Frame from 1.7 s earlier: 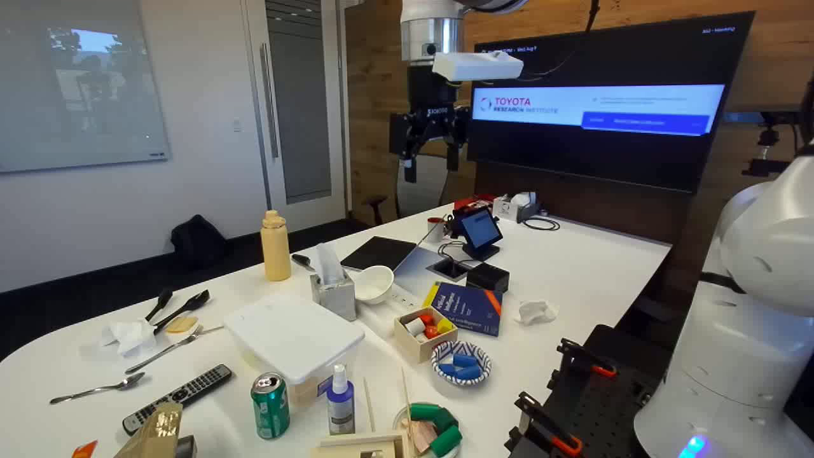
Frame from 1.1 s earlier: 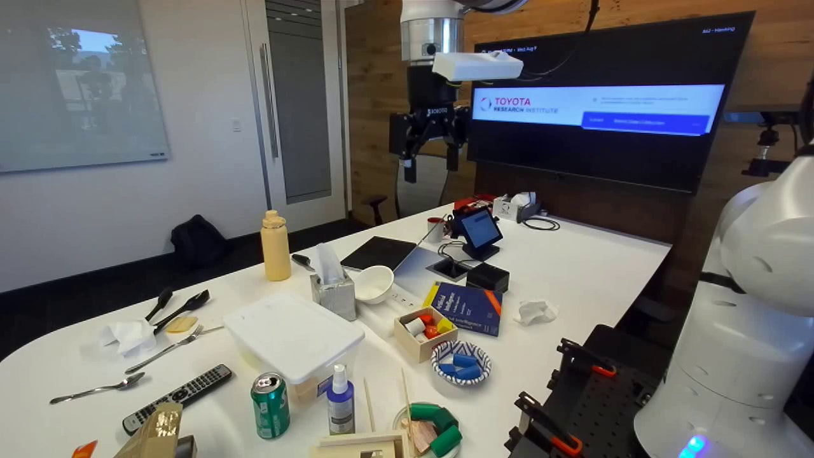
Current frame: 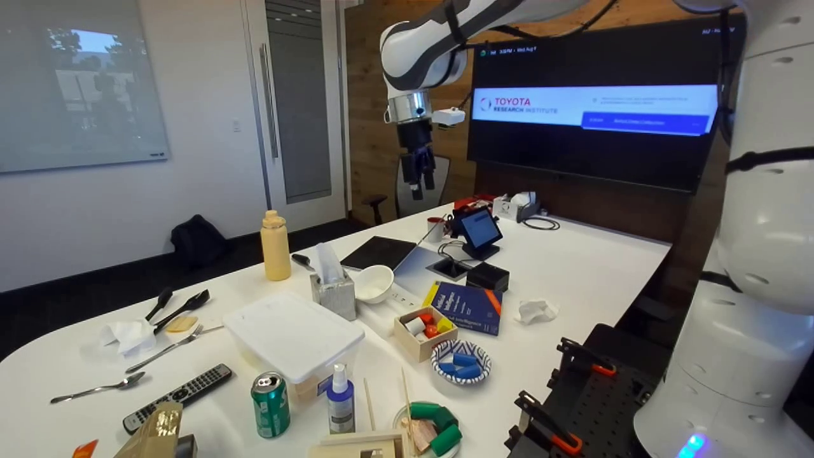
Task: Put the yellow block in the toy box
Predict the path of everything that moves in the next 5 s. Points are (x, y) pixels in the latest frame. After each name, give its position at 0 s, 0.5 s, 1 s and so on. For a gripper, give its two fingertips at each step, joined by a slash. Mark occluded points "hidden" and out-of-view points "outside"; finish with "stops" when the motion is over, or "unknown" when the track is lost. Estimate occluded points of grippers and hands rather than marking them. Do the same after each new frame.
gripper: (428, 190)/(418, 200) (436, 228)/(434, 236) (443, 235)/(441, 243) (444, 249)/(442, 259) (449, 282)/(450, 294) (445, 296)/(449, 309) (449, 306)/(454, 321) (447, 314)/(452, 329) (445, 315)/(450, 330) (447, 322)/(450, 330) (446, 323)/(449, 329)

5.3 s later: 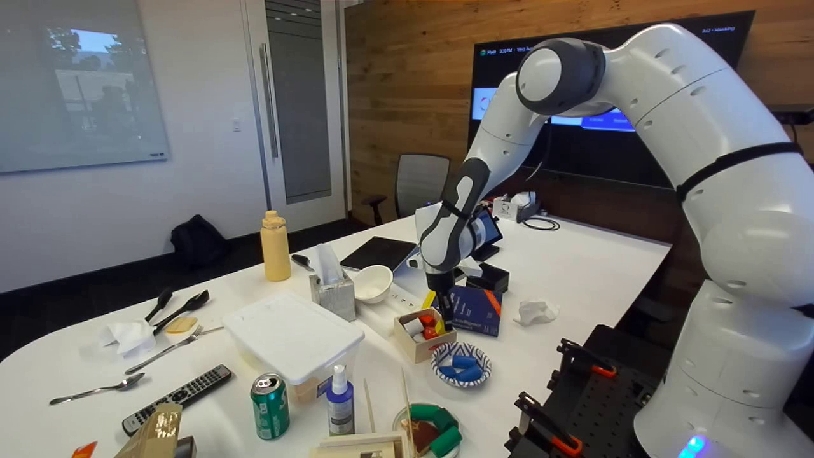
yellow block: (441, 324) (434, 314) (421, 333) (406, 376) (399, 398) (399, 420) hidden hidden hidden hidden hidden
gripper: (446, 322)/(448, 328) (438, 308)/(440, 315) (425, 321)/(428, 328) (408, 365)/(413, 375) (403, 376)/(408, 390) (402, 405)/(406, 422) (400, 431)/(402, 449) (388, 443)/outside (379, 444)/outside stops

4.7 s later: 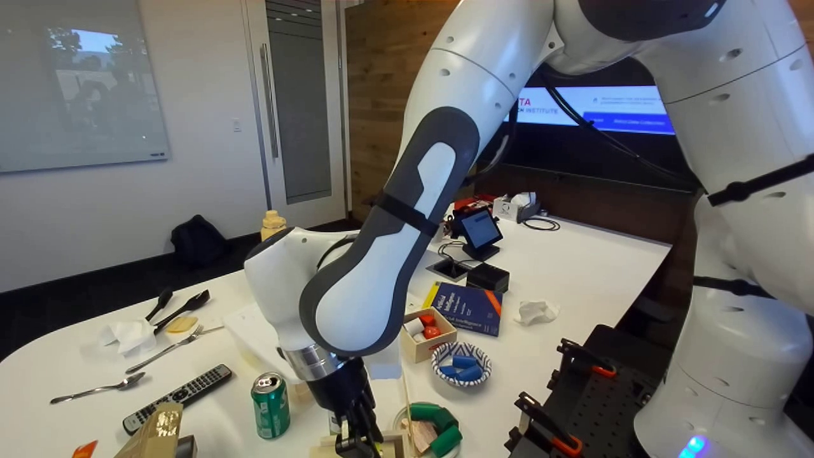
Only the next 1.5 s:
gripper: (375, 443)/outside (377, 440)/outside (380, 433)/(378, 452) (380, 420)/outside

